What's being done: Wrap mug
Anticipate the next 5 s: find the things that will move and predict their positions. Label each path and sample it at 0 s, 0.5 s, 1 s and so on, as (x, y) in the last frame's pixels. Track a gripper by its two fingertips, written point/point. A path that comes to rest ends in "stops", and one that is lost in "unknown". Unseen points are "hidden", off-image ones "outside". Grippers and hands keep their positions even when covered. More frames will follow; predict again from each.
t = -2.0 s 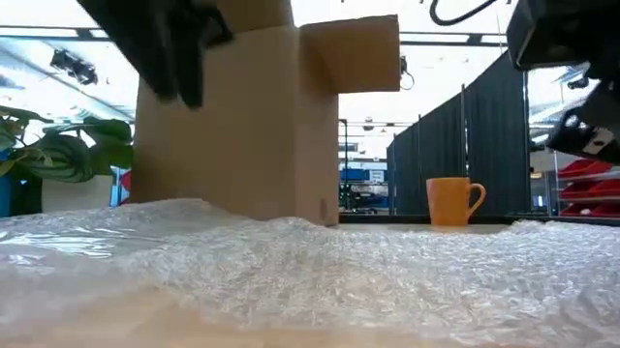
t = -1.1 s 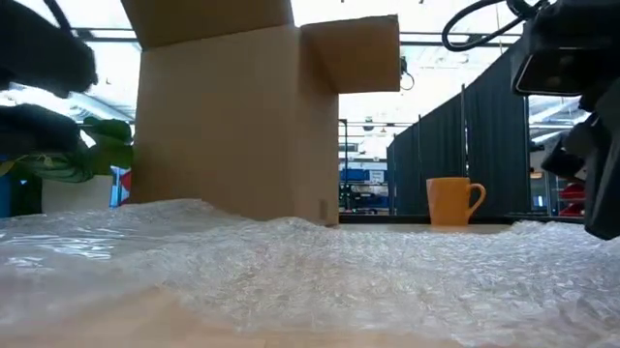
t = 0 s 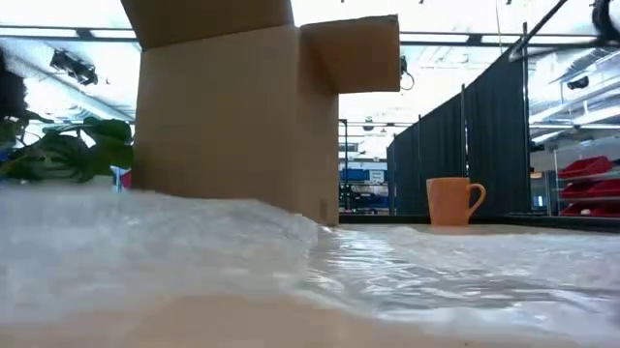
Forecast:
orange mug: (453, 201) (453, 201) (453, 201) (453, 201) (453, 201) (453, 201) (453, 201) (453, 201) (453, 201) (455, 201) (458, 189)
bubble wrap sheet: (295, 255) (291, 246) (298, 249) (292, 262) (286, 269) stops
left gripper: outside (114, 123)/(121, 118) outside outside (197, 17)/(203, 12) (218, 61)/(224, 54) (243, 127)/(248, 121) (258, 188)/(262, 183) (264, 233)/(268, 229) (269, 229)/(273, 224) (241, 194)/(245, 188)
right gripper: outside (603, 220)/(593, 211) outside outside (491, 80)/(488, 74) (464, 98)/(461, 94) (443, 130)/(447, 125) (436, 161)/(453, 156) (431, 183)/(449, 179) (437, 192)/(447, 189) (441, 180)/(446, 176)

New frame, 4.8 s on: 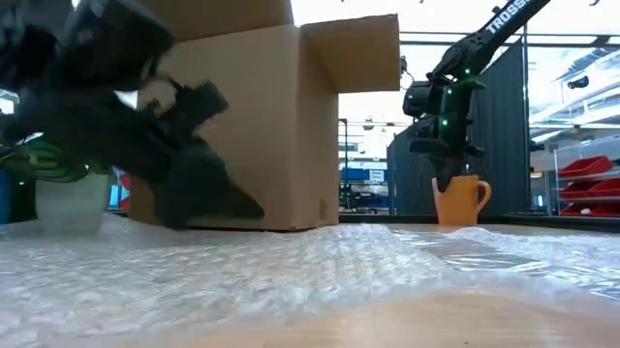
orange mug: (459, 200) (455, 173) (511, 156) (514, 133) (523, 117) (564, 128) (582, 139) (511, 147) (454, 148) (423, 147) (441, 155)
bubble wrap sheet: (286, 267) (286, 268) (286, 268) (286, 268) (287, 267) (292, 265) (298, 265) (310, 273) (315, 276) stops
open cardboard box: (244, 116) (239, 115) (238, 114) (256, 115) (269, 116) stops
left gripper: (260, 217)/(263, 213) (213, 158)/(218, 150) (239, 206)/(244, 200) (324, 195)/(329, 189) (375, 192)/(380, 186) (291, 224)/(299, 220) (230, 236)/(242, 231) (267, 169)/(278, 155) (283, 185)/(292, 173) (276, 236)/(283, 229) (263, 251)/(270, 243)
right gripper: (442, 192)/(447, 189) (440, 161)/(445, 158) (501, 136)/(506, 130) (508, 103)/(513, 97) (524, 78)/(528, 71) (577, 86)/(579, 77) (604, 95)/(604, 85) (524, 109)/(524, 99) (479, 140)/(479, 125) (464, 169)/(468, 147) (487, 180)/(490, 151)

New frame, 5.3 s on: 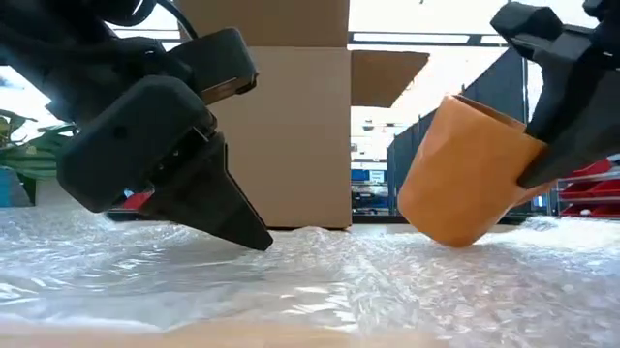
orange mug: (473, 169) (475, 169) (482, 166) (522, 177) (539, 186) (541, 189) (536, 189) (517, 181) (499, 172) (451, 169) (431, 177)
left gripper: (264, 249)/(272, 242) (265, 248)/(273, 241) (265, 248)/(273, 241) (265, 248)/(273, 241) (270, 244)/(276, 237) (341, 212)/(347, 204) (434, 231)/(442, 224) (424, 210)/(431, 203) (411, 188)/(419, 181) (365, 172)/(374, 166) (329, 164)/(338, 159)
right gripper: (520, 185)/(516, 153) (526, 185)/(521, 153) (544, 195)/(535, 159) (598, 215)/(583, 184) outside (618, 189)/(605, 171) (618, 165)/(593, 176) (590, 156)/(556, 161) (560, 147)/(519, 146) (501, 143)/(466, 138) (488, 159)/(448, 150)

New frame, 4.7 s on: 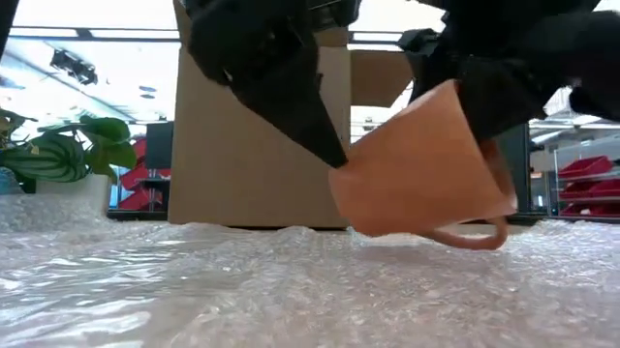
orange mug: (424, 169) (440, 181) (468, 186) (466, 184) (457, 177) (439, 181) (422, 186) (394, 188) (381, 183) (389, 168) (394, 176)
bubble wrap sheet: (308, 278) (308, 279) (310, 280) (310, 280) (310, 277) (309, 271) (308, 264) (307, 260) (306, 258) (308, 270) (308, 275)
left gripper: (338, 167)/(347, 161) (324, 166)/(332, 160) (309, 184)/(318, 177) (297, 220)/(305, 214) (290, 241)/(299, 237) (290, 240)/(298, 235) (289, 239)/(298, 234) (293, 237)/(302, 233) (296, 236)/(305, 232) stops
right gripper: (470, 143)/(441, 137) (506, 170)/(461, 158) (553, 191)/(504, 170) outside outside outside (462, 158)/(449, 143) (434, 173)/(423, 152) (418, 164)/(412, 150) (413, 150)/(408, 138) (417, 158)/(410, 145)

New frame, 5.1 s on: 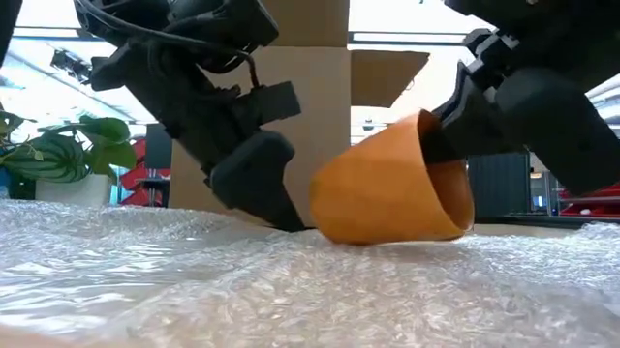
orange mug: (394, 181) (398, 188) (402, 188) (402, 188) (402, 188) (402, 188) (402, 188) (402, 188) (399, 186) (401, 181) (447, 180)
bubble wrap sheet: (308, 275) (308, 274) (308, 273) (308, 273) (310, 272) (310, 271) (310, 270) (310, 270) (317, 262) (343, 239) (343, 264)
left gripper: (298, 233)/(306, 229) (298, 233)/(307, 229) (299, 233)/(307, 229) (299, 233)/(307, 229) (307, 226)/(314, 221) (305, 211)/(312, 205) (301, 193)/(308, 188) (301, 165)/(310, 158) (315, 105)/(329, 94) (325, 120)/(338, 110) (341, 199)/(348, 193)
right gripper: (418, 162)/(412, 149) (437, 183)/(426, 155) (603, 182)/(596, 159) outside outside outside outside (595, 191)/(586, 181) (508, 234)/(493, 217) (475, 232)/(460, 217) outside

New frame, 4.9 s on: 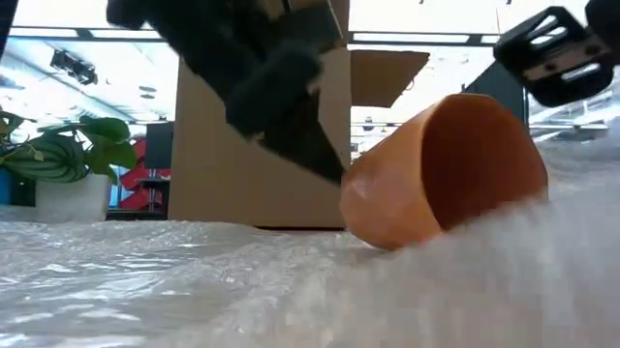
orange mug: (447, 180) (446, 181) (436, 188) (400, 188) (363, 188) (335, 191) (336, 191) (332, 188) (332, 188) (339, 189) (338, 190)
bubble wrap sheet: (339, 269) (348, 235) (322, 169) (310, 167) (298, 165) (307, 172) (306, 180) (305, 196) (305, 205) (297, 213) (276, 227)
left gripper: (344, 188)/(351, 181) (330, 232)/(338, 228) (324, 230)/(333, 226) (305, 231)/(314, 227) (287, 232)/(296, 227) (279, 230)/(293, 224) (271, 224)/(293, 218) (266, 212)/(285, 201) stops
right gripper: outside (538, 51)/(532, 44) (486, 66)/(481, 58) (481, 77)/(477, 70) (476, 89)/(472, 82) (468, 91)/(465, 84) (455, 107)/(451, 100) (456, 124)/(450, 117) (427, 149)/(419, 140) (391, 157)/(381, 141) (370, 169)/(355, 146)

